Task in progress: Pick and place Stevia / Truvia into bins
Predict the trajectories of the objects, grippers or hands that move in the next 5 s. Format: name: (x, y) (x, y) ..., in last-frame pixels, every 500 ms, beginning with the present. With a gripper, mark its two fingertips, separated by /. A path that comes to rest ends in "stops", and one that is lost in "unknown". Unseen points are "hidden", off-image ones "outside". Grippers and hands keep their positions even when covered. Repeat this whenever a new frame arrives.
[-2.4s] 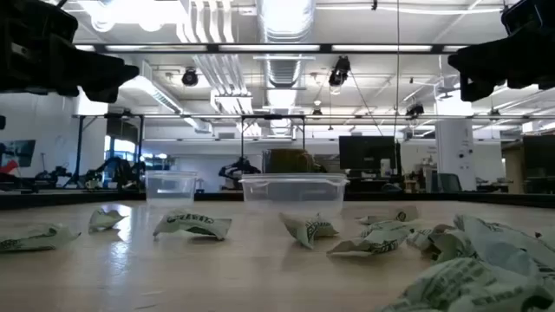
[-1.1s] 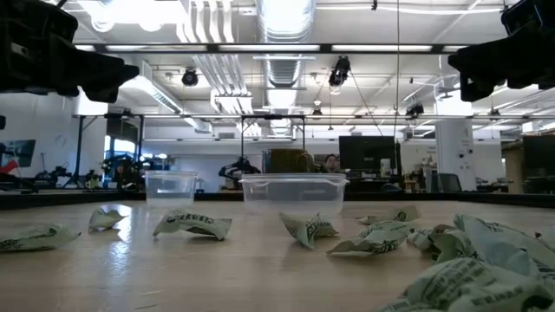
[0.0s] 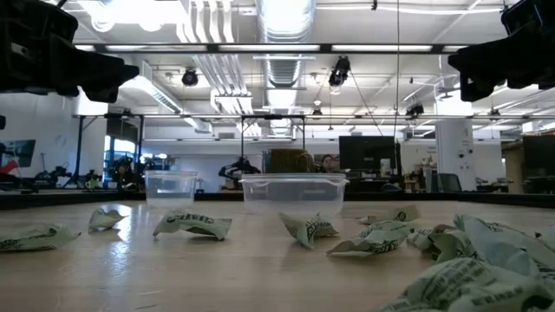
robot's left gripper: (136, 83)/(123, 79) (136, 83)/(123, 79) (136, 83)/(123, 79) (136, 83)/(123, 79) (136, 83)/(123, 79) (136, 83)/(123, 79) (137, 80)/(124, 76) (138, 57)/(126, 50) (137, 38)/(126, 28) (141, 77)/(130, 71) (161, 75)/(148, 68)

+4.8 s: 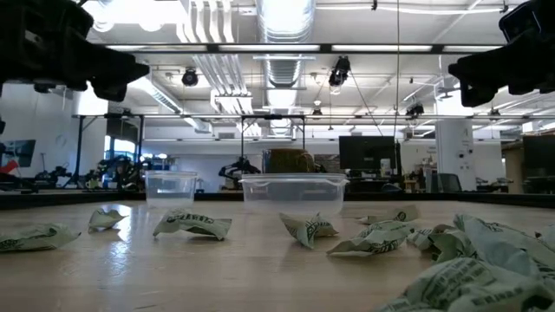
small crumpled green sweetener packet: (106, 219) (106, 219) (106, 219) (106, 219) (106, 218) (115, 211) (133, 198) (234, 126) (266, 133) (269, 161) (270, 189)
robot's left gripper: (149, 82)/(138, 76) (173, 80)/(155, 70) (170, 131)/(148, 125) (138, 174)/(110, 174) (124, 204)/(92, 209) (115, 221)/(89, 226) (132, 202)/(131, 202) (244, 122)/(243, 122) (261, 138)/(261, 139) (278, 152)/(278, 154) (279, 127)/(279, 135)
robot's right gripper: (456, 67)/(449, 71) (456, 68)/(450, 72) (456, 70)/(449, 74) (455, 71)/(449, 75) (455, 74)/(449, 78) (455, 74)/(449, 78) (455, 74)/(449, 78) (455, 74)/(448, 78) (454, 74)/(448, 78) (454, 74)/(448, 78) (458, 80)/(452, 84)

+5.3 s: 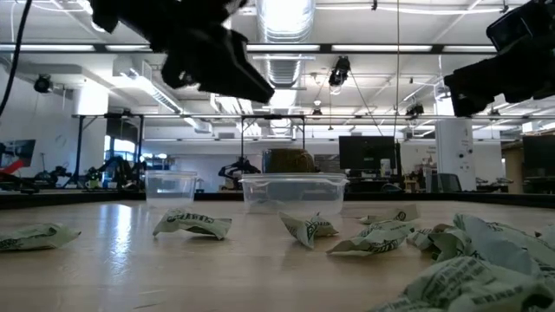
green sweetener packet: (391, 216) (391, 216) (391, 216) (391, 216) (391, 216) (388, 213) (374, 194) (337, 140) (306, 143) (303, 167) (310, 205)
robot's left gripper: (270, 94)/(266, 99) (228, 78)/(221, 79) (176, 103)/(163, 102) (157, 108)/(144, 106) (163, 98)/(151, 94) (164, 97)/(151, 93) (164, 97)/(152, 93) (164, 98)/(151, 94) (164, 98)/(151, 94) (163, 100)/(151, 96) (143, 104)/(125, 97)
robot's right gripper: (452, 76)/(445, 80) (429, 43)/(422, 47) (390, 86)/(383, 89) (400, 149)/(393, 148) (409, 199)/(401, 195) (409, 215)/(401, 211) (396, 209)/(396, 209) (347, 144)/(347, 144) (315, 148)/(315, 148) (317, 157)/(316, 157) (319, 147)/(314, 144)

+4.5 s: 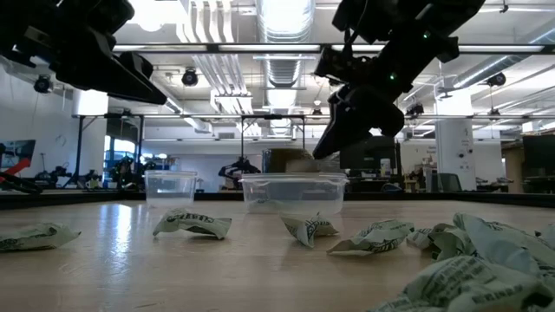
green sweetener packet: (303, 167) (310, 205) stops
robot's left gripper: (163, 100)/(151, 96) (143, 104)/(125, 97) (81, 125)/(66, 118) outside outside outside outside outside outside outside (153, 148)/(153, 148)
robot's right gripper: (317, 157)/(316, 157) (319, 147)/(314, 144) (326, 143)/(319, 140) (335, 149)/(328, 147) (338, 144)/(330, 143) (345, 136)/(337, 136) (373, 76)/(365, 78) (390, 52)/(382, 54) stops

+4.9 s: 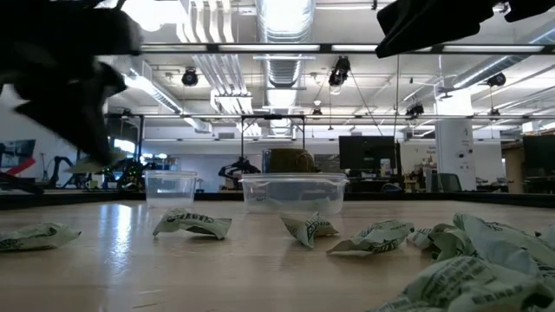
green sweetener packet: (95, 162) (205, 141) (276, 141) (285, 165) (287, 182) (290, 198) (290, 205) stops
green sweetener packet: (475, 233) (475, 233) (475, 233) (475, 233) (475, 233) (475, 233) (475, 233) (475, 233) (475, 231) (467, 211) (419, 163)
green sweetener packet: (373, 238) (373, 238) (373, 238) (373, 238) (373, 238) (373, 238) (373, 238) (373, 238) (364, 237) (348, 235) (345, 234)
green sweetener packet: (431, 237) (431, 237) (431, 237) (431, 237) (431, 237) (431, 237) (431, 237) (431, 237) (419, 234) (400, 229) (399, 228)
robot's left gripper: (115, 159)/(115, 159) (248, 115)/(248, 115) (282, 153)/(282, 153) (288, 152)/(289, 156) (283, 135)/(283, 141) (238, 109)/(231, 111) (209, 111)/(202, 111) (207, 113)/(200, 114) stops
robot's right gripper: (387, 53)/(380, 55) (391, 60)/(384, 62) (391, 66)/(384, 68) (394, 74)/(387, 75) (401, 86)/(394, 89) (441, 110)/(429, 113) (464, 173)/(447, 175) (477, 204)/(444, 203) (470, 222)/(448, 219) (459, 217)/(458, 217) (390, 123)/(390, 123)

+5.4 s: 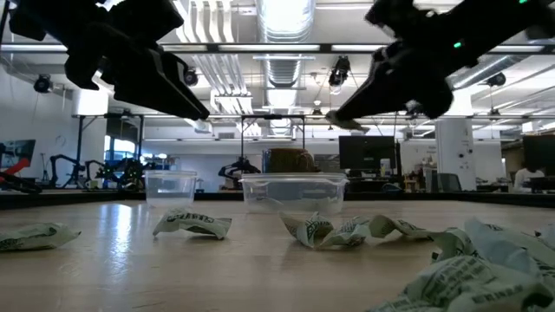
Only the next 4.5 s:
green sweetener packet: (345, 122) (313, 146) (305, 199) stops
green Stevia packet: (193, 224) (193, 224) (193, 224) (193, 224) (193, 224) (193, 224) (197, 218) (221, 213) (251, 208) (280, 203)
robot's left gripper: (206, 115)/(199, 117) (207, 115)/(199, 116) (206, 115)/(199, 117) (191, 126)/(173, 120) (203, 184)/(180, 183) (198, 222)/(174, 224) (180, 231)/(179, 231) (256, 133)/(256, 133) (270, 130)/(270, 130) (272, 133)/(273, 136)
robot's right gripper: (337, 118)/(337, 118) (309, 144)/(309, 144) (308, 150)/(309, 148) (328, 130)/(322, 128) (382, 142)/(371, 143) (393, 130)/(383, 132) (392, 132)/(385, 133) (395, 136)/(389, 137) stops

